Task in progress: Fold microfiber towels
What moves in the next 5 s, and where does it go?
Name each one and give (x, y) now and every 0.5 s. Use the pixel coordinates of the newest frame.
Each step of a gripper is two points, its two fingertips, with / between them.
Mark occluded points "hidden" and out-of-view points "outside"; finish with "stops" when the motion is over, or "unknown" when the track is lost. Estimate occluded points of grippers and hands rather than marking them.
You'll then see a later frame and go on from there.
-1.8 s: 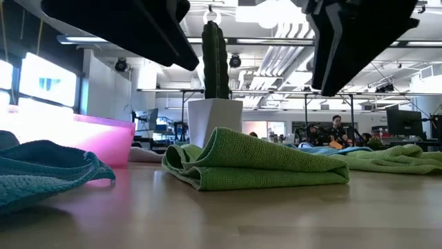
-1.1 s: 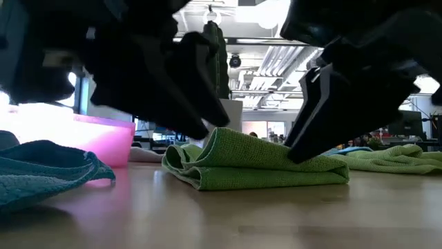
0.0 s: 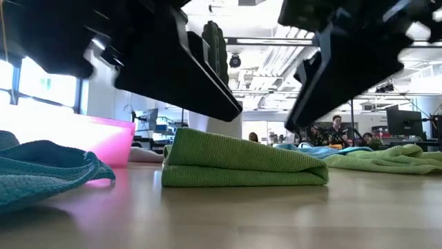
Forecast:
green microfiber towel: (240, 163) (240, 164) (243, 167) (246, 165) (215, 137) (193, 123) (175, 117) (144, 124) (157, 116) (172, 105) (178, 96)
robot's left gripper: (239, 102)/(236, 104) (243, 137)/(245, 144) (225, 170)/(223, 181) (218, 191)/(217, 194) (204, 116)/(204, 116) (195, 86)/(195, 86) (183, 77)/(183, 77) (116, 92)/(116, 92) (156, 84)/(156, 84) (187, 35)/(187, 35) (188, 22)/(188, 22)
robot's right gripper: (296, 126)/(288, 130) (303, 134)/(295, 136) (303, 134)/(295, 136) (303, 134)/(296, 136) (303, 130)/(296, 132) (291, 99)/(287, 104) (281, 100)/(280, 103) (274, 104)/(274, 106) (260, 90)/(260, 92) (228, 43)/(231, 43) (229, 21)/(233, 21)

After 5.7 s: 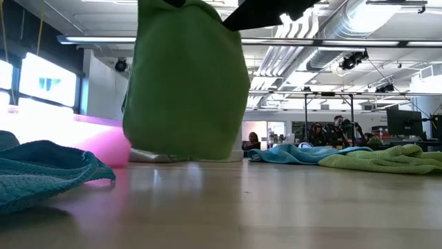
green microfiber towel: (186, 83) (212, 73) (238, 87) (268, 137) (261, 183) stops
robot's left gripper: outside (199, 15)/(199, 15) (229, 54)/(228, 54) (238, 110)/(237, 107) (225, 102)/(215, 55) (142, 140)/(137, 129) (114, 137)/(108, 135) (166, 119)/(170, 106) (176, 112)/(186, 99) (166, 111)/(185, 94) (154, 146)/(197, 126)
robot's right gripper: (223, 28)/(228, 27) (245, 6)/(250, 4) outside/(297, 2) (288, 72)/(293, 84) (284, 134)/(286, 146) (307, 126)/(302, 135) (360, 127)/(353, 129) (350, 91)/(346, 102) (352, 100)/(349, 111) stops

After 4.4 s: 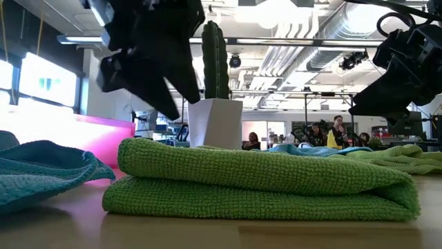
green microfiber towel: (261, 183) (261, 183) (273, 183) (310, 186) (321, 187) (255, 172) (91, 126) (64, 107) (39, 107) (27, 120) (26, 123)
robot's left gripper: (172, 108)/(190, 91) (151, 139)/(191, 119) (169, 172)/(222, 147) (204, 187)/(251, 164) (210, 183)/(228, 177) (208, 142)/(209, 141) (105, 64)/(105, 64) (48, 61)/(48, 61) (35, 91)/(35, 91) (26, 100)/(26, 100) (20, 82)/(17, 85)
robot's right gripper: (352, 101)/(349, 111) (352, 101)/(349, 111) (354, 105)/(351, 115) (354, 107)/(351, 116) (355, 109)/(352, 118) (355, 109)/(352, 118) (356, 112)/(353, 121) stops

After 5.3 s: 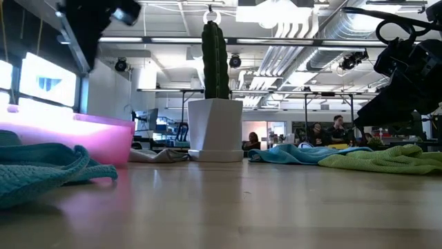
blue microfiber towel: (39, 170) (39, 170) (39, 170) (39, 170) (39, 166) (58, 151) (145, 157) (181, 148) (186, 148) (190, 148) (189, 147)
pink plastic bin: (61, 141) (61, 141) (61, 141) (61, 141) (61, 141) (62, 141) (68, 142) stops
robot's left gripper: (88, 64)/(90, 60) (119, 66)/(82, 43) outside outside outside (80, 56)/(80, 56) (212, 72)/(212, 72) (243, 72)/(243, 72) (253, 66)/(253, 66) (228, 67)/(228, 67) (244, 61)/(244, 61)
robot's right gripper: (357, 115)/(354, 123) (358, 115)/(354, 123) (358, 116)/(354, 124) (358, 117)/(355, 124) (359, 118)/(355, 125) (358, 118)/(355, 125) (348, 104)/(348, 115) (342, 45)/(335, 57) (298, 32)/(293, 42) (259, 57)/(254, 65) (255, 44)/(247, 51)

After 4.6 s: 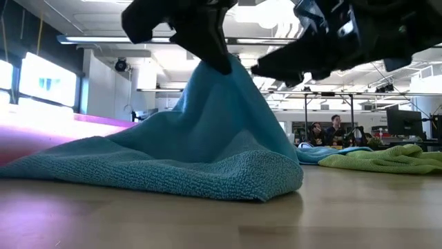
blue microfiber towel: (191, 149) (189, 147) (190, 125) (192, 121) (216, 114) (258, 96) (258, 84) (257, 85) (270, 115) (284, 148) (296, 176)
robot's left gripper: (227, 65)/(227, 65) (247, 60)/(247, 60) (232, 27)/(232, 27) (221, 12)/(221, 12) (232, 7)/(232, 7) (229, 26)/(229, 26) (237, 6)/(237, 6) (246, 3)/(246, 3) (246, 92)/(246, 92) (221, 97)/(217, 90) (195, 99)/(184, 93)
robot's right gripper: (258, 64)/(252, 71) (256, 43)/(247, 51) (270, 83)/(259, 90) (265, 74)/(258, 83) (255, 75)/(255, 75) (287, 48)/(287, 48) (292, 37)/(292, 37) (300, 48)/(300, 48) (395, 114)/(381, 121) (322, 94)/(315, 101) (313, 158)/(301, 157)

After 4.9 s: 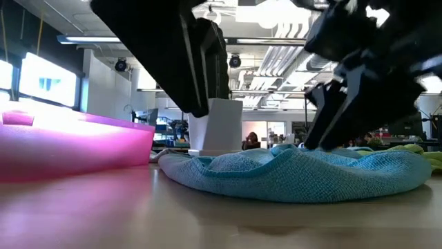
blue microfiber towel: (296, 176) (296, 176) (296, 176) (313, 172) (320, 173) (319, 174) (319, 174) (316, 173) (312, 172) (250, 182) (237, 188)
robot's left gripper: (199, 101)/(189, 95) (186, 100)/(175, 96) (183, 103)/(172, 100) (176, 106)/(164, 104) (178, 107)/(165, 106) (218, 106)/(213, 112) (218, 134)/(212, 138) (202, 159)/(196, 163) (167, 116)/(167, 116) (76, 73)/(76, 73) (41, 71)/outside
robot's right gripper: (318, 148)/(305, 149) (306, 172)/(296, 170) (307, 168)/(306, 168) (431, 79)/(431, 79) outside (322, 105)/(319, 112) (309, 126)/(307, 129) (310, 125)/(307, 128) (316, 131)/(313, 134) (321, 138)/(321, 142) (324, 138)/(324, 144)

